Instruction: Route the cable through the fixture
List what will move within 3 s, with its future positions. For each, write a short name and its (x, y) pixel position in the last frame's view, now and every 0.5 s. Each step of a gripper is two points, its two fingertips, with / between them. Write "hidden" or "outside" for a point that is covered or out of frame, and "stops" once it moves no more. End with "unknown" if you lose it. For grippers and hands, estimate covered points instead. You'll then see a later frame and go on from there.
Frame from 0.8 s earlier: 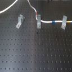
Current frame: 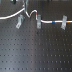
white cable: (35, 11) (35, 11) (35, 12) (34, 12) (35, 13) (34, 15) (34, 16)
gripper: (25, 13)/(27, 13) (23, 14)/(25, 13) (21, 14)/(23, 14) (20, 15)/(21, 14) (18, 14)/(20, 14) (17, 13)/(19, 13) (17, 13)/(18, 13)

